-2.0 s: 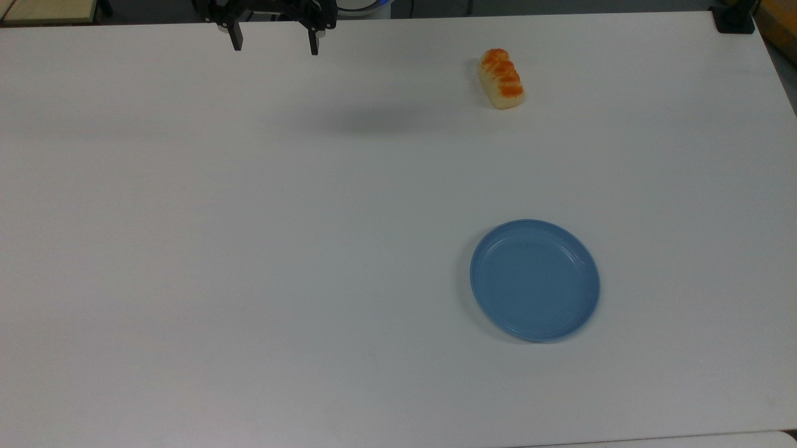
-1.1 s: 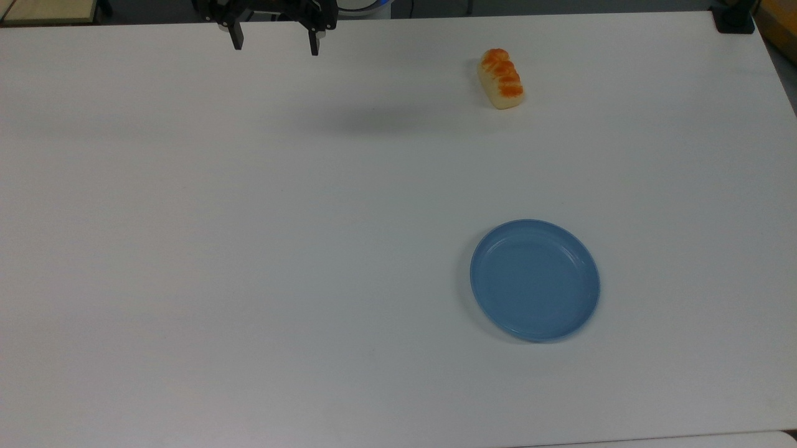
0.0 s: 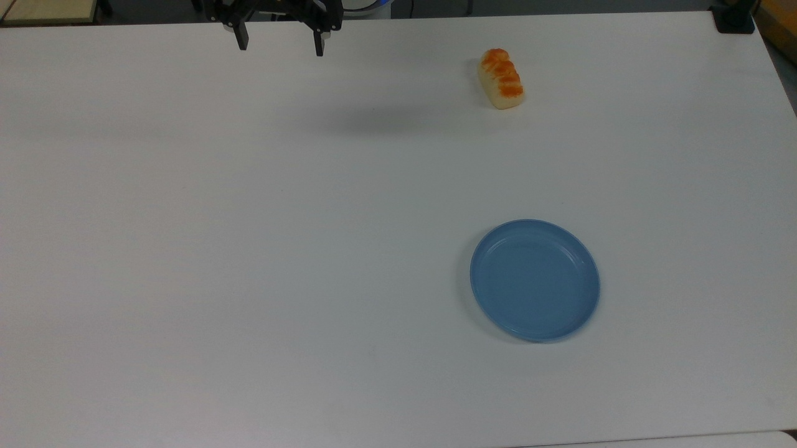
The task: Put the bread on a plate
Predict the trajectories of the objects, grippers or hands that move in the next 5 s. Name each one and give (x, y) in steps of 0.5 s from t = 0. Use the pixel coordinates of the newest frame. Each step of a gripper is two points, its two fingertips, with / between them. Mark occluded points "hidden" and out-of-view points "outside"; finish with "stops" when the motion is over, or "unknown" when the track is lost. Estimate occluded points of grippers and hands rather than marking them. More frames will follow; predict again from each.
golden bread roll: (501, 78) (501, 78) (501, 78) (501, 78) (501, 78) (501, 78) (501, 78) (501, 78) (502, 81) (491, 93) (467, 124)
gripper: (248, 47)/(318, 52) (252, 48)/(321, 53) (280, 29)/(347, 30) (363, 6)/outside (448, 46)/(501, 35) (479, 45)/(526, 33) (486, 62)/(531, 52) (476, 76)/(520, 69) (482, 75)/(514, 70) (484, 82)/(506, 81) (448, 114)/(475, 113)

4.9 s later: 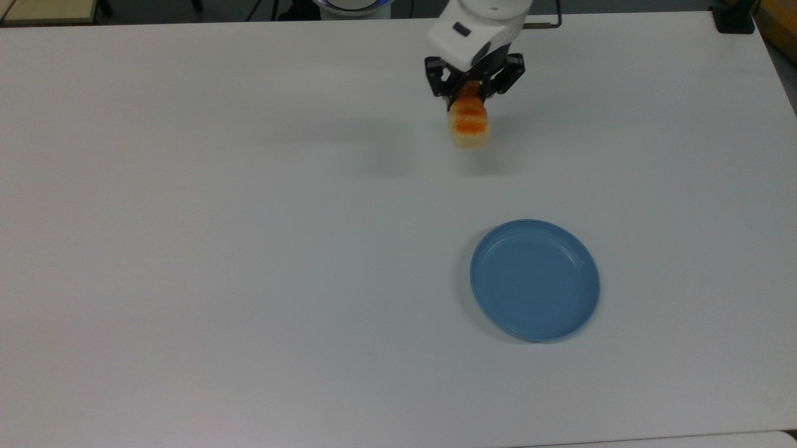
golden bread roll: (468, 113) (462, 170) (491, 216) (511, 243) (528, 259) (535, 268) (540, 271) stops
gripper: (454, 106)/(480, 106) (445, 165)/(473, 163) (472, 210)/(501, 209) (493, 235)/(522, 233) (511, 255)/(538, 253) (511, 251)/(553, 250) (509, 248)/(565, 245) (465, 170)/(529, 176) (339, 38)/(413, 51) outside (218, 36)/(288, 46)

